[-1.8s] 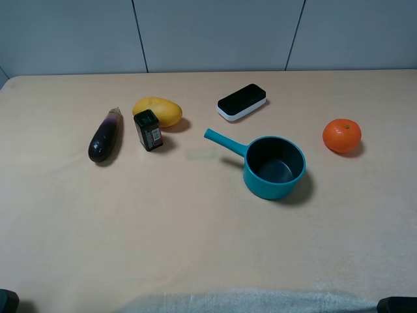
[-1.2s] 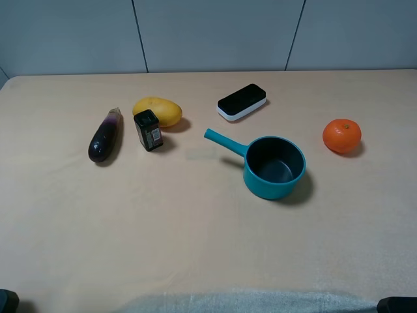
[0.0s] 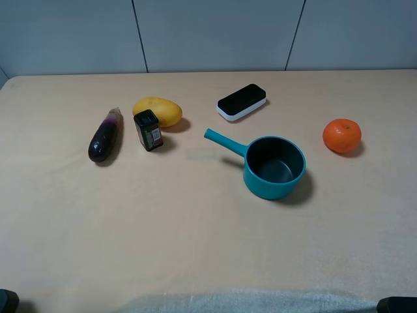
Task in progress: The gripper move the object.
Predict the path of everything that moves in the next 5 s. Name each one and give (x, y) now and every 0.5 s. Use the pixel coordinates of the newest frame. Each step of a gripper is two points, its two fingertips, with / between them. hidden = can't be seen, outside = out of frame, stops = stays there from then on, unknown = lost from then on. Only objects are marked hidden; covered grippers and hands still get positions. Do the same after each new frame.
black robot gripper: outside outside outside outside (404, 113)/(416, 123) (411, 105)/(416, 114) (403, 93)/(416, 101) (370, 98)/(405, 105) (344, 105)/(394, 110) (338, 114)/(386, 119) (332, 124)/(378, 128)

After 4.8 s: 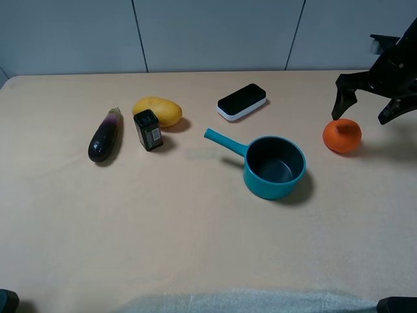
orange tangerine: (342, 136) (342, 136) (342, 136) (342, 136) (342, 136) (342, 136) (341, 136) (340, 134) (350, 107) (355, 98) (351, 105)
black robot gripper: (334, 119)/(381, 123) (329, 129)/(374, 134) (322, 139)/(365, 144) (319, 137)/(362, 143) (318, 139)/(360, 146) (316, 144)/(357, 151) (318, 144)/(354, 151) (319, 143)/(353, 149) (326, 117)/(363, 124) (329, 109)/(368, 115) (326, 117)/(365, 121)

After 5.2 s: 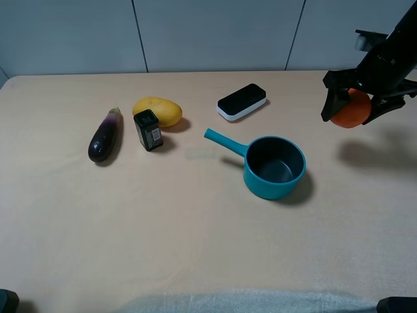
orange tangerine: (350, 108) (333, 108) (322, 111) (312, 113) (304, 121) (299, 128) (296, 134) (296, 134) stops
black robot gripper: (324, 121)/(364, 124) (308, 123)/(346, 122) (299, 126)/(336, 123) (290, 128)/(326, 124) (284, 135)/(317, 132) (280, 140)/(312, 138) (278, 145)/(309, 143) (278, 144)/(309, 142) (278, 144)/(309, 141) (287, 131)/(322, 129) (299, 116)/(337, 115)

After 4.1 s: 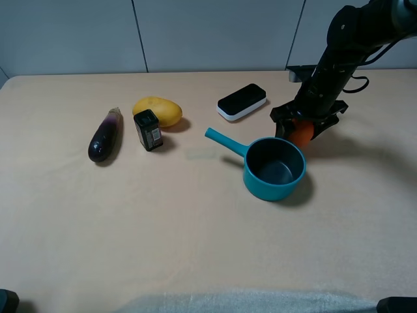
black robot gripper: (278, 144)/(309, 141) (289, 129)/(324, 127) (301, 113)/(339, 113) (313, 98)/(354, 98) (350, 73)/(397, 74) outside outside outside outside outside outside

